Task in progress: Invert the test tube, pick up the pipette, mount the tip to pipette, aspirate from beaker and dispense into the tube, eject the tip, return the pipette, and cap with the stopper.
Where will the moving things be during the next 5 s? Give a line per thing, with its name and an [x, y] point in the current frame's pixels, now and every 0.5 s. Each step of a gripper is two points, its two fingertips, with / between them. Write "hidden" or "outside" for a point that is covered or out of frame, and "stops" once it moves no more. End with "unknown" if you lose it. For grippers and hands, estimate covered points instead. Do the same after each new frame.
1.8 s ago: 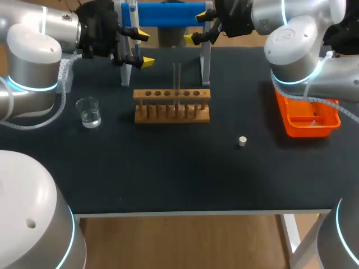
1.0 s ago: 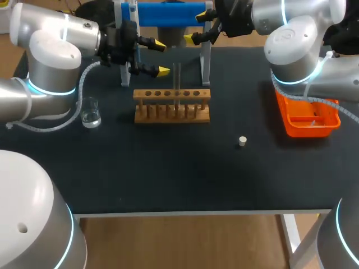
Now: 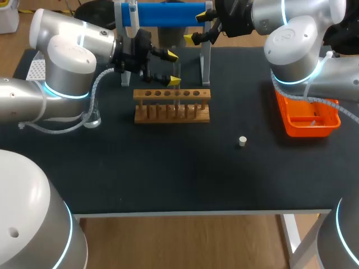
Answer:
robot's left gripper: [178, 60]/[181, 79] [181, 63]/[184, 82] [183, 64]/[186, 84] [184, 67]/[188, 86] [186, 70]/[190, 89] stops
robot's right gripper: [184, 38]/[194, 21] [184, 38]/[194, 21] [184, 38]/[194, 21] [184, 38]/[194, 21] [184, 38]/[194, 21] [184, 38]/[194, 21] [184, 38]/[194, 21] [192, 38]/[202, 20] [215, 54]/[224, 36] [240, 71]/[247, 51] [249, 89]/[258, 68]

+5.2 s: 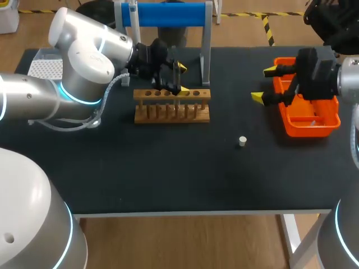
robot's right gripper: [251, 95]/[261, 74] [253, 112]/[266, 92] [254, 116]/[267, 96] [255, 116]/[268, 96] [255, 134]/[268, 114] [251, 142]/[263, 123] [247, 149]/[259, 130] [243, 153]/[256, 135] [236, 152]/[251, 135] [236, 150]/[250, 136] [237, 147]/[248, 137]

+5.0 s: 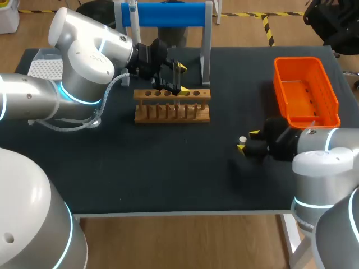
small white stopper: [242, 141] [242, 141] [242, 141] [242, 141] [242, 141] [242, 141] [242, 141] [242, 141] [241, 139] [241, 128] [242, 112]
robot's right gripper: [237, 147]/[248, 137] [238, 146]/[247, 137] [237, 145]/[246, 136] [237, 144]/[245, 136] [237, 144]/[244, 137] [237, 144]/[244, 137] [238, 144]/[243, 138] [238, 143]/[242, 138] [238, 141]/[241, 139] [238, 129]/[240, 126] [239, 112]/[240, 108]

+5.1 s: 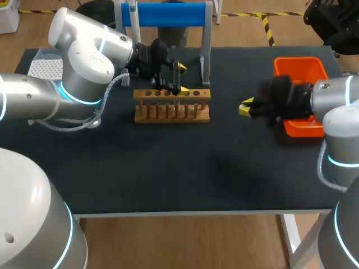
small white stopper: [242, 109] [245, 104] [244, 100] [232, 88] [219, 77] [207, 68] [198, 63] [191, 60] [186, 57] [183, 55] [181, 55]
robot's right gripper: [239, 110]/[241, 106] [243, 104]/[244, 100] [243, 103]/[244, 99] [231, 89]/[231, 85] [215, 77]/[215, 73] [205, 69]/[204, 65] [195, 64]/[194, 60] [188, 60]/[188, 57] [183, 58]/[183, 54] [180, 57]/[180, 53] [178, 56]/[178, 53]

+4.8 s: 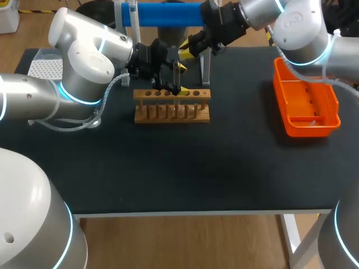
small white stopper: [182, 55] [179, 56] [179, 58] [178, 60] stops
robot's right gripper: [179, 56]/[179, 52] [177, 57]/[176, 54] [176, 59]/[176, 56] [176, 61]/[175, 57] [176, 63]/[175, 59] [175, 62]/[175, 59] stops

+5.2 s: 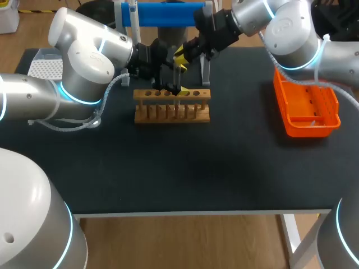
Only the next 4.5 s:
robot's right gripper: [174, 62]/[174, 58] [174, 64]/[174, 61] [174, 65]/[174, 62] [174, 66]/[174, 57] [185, 66]/[183, 51] [183, 57]/[183, 57] [178, 55]/[178, 55] [172, 55]/[172, 55] [171, 58]/[171, 58] [170, 59]/[170, 59]

